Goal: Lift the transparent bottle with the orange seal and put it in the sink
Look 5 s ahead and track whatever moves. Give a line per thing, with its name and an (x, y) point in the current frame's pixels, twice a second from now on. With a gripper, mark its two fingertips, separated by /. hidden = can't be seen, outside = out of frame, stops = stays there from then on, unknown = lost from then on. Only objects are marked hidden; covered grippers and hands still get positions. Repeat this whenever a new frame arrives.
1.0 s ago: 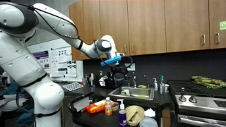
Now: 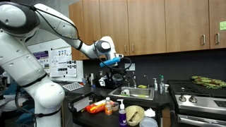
gripper: (125, 81)/(114, 84) (121, 84)/(111, 86) (119, 91)/(109, 91) (115, 94)/(106, 93) (115, 98)/(106, 97) (113, 101)/(106, 100) (111, 101)/(107, 101) (111, 101)/(108, 101) (110, 99)/(106, 98) (107, 98)/(103, 98) (109, 96)/(104, 96)

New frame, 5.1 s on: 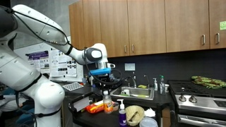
transparent bottle with orange label: (108, 103) (113, 99) (118, 95) (120, 93) (121, 96) (122, 99) (126, 86) (128, 81) (131, 90) (134, 92) (137, 95)
purple pump bottle: (122, 115) (122, 115) (120, 116) (118, 116) (118, 116) (118, 116) (120, 116) stops
gripper: (109, 95)/(105, 96) (115, 90)/(110, 90) (120, 87)/(114, 87) (123, 85)/(117, 85) (124, 88)/(119, 88) (125, 91)/(120, 91) (128, 77)/(123, 78) (126, 65)/(122, 67) (121, 56)/(115, 60) (117, 62)/(111, 64) (112, 66)/(106, 68)

